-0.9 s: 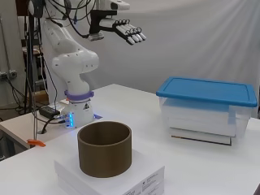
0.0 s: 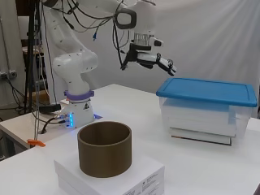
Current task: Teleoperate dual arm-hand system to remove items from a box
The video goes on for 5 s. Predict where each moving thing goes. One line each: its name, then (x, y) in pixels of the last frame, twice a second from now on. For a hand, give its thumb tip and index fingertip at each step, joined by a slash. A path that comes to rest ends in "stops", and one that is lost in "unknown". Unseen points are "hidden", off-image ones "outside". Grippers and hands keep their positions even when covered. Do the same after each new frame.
blue plastic lid: (208, 91) (208, 91) (208, 92) (218, 72) (209, 65) (215, 50) (214, 50) hidden hidden hidden hidden
clear plastic box: (206, 111) (206, 111) (207, 111) (207, 109) (204, 106) (202, 104) (200, 103) stops
red and white snack packet: hidden hidden hidden (195, 96) (190, 95) (187, 95) (186, 94) (185, 94) (185, 94) (185, 94) (179, 95)
stack of white foam blocks: (200, 116) (200, 116) (200, 116) (201, 115) (199, 112) (197, 110) (196, 109) stops
hardcover book: (201, 132) (201, 132) (201, 132) (202, 132) (201, 128) (201, 127) (200, 126) stops
five-fingered robot hand: (152, 67)/(175, 71) (153, 82)/(175, 75) (158, 94)/(182, 89) (172, 58)/(190, 53) (171, 48)/(182, 44) (186, 20)/(198, 16) (191, 22)/(206, 20) (186, 36)/(205, 37) (174, 57)/(199, 62) (174, 74)/(201, 82) (179, 73)/(195, 77)

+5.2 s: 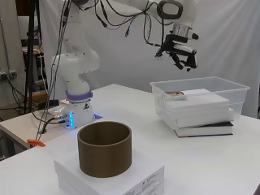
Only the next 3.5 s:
red and white snack packet: (175, 95) (175, 95) (173, 95) (169, 88) (168, 70) (122, 83) (106, 114) (110, 140)
five-fingered robot hand: (181, 68)/(189, 69) (175, 77)/(200, 87) (169, 81)/(185, 92) (167, 86)/(176, 88) (164, 71)/(173, 72) (118, 83)/(125, 84) (106, 98)/(118, 101) (113, 108)/(132, 113)

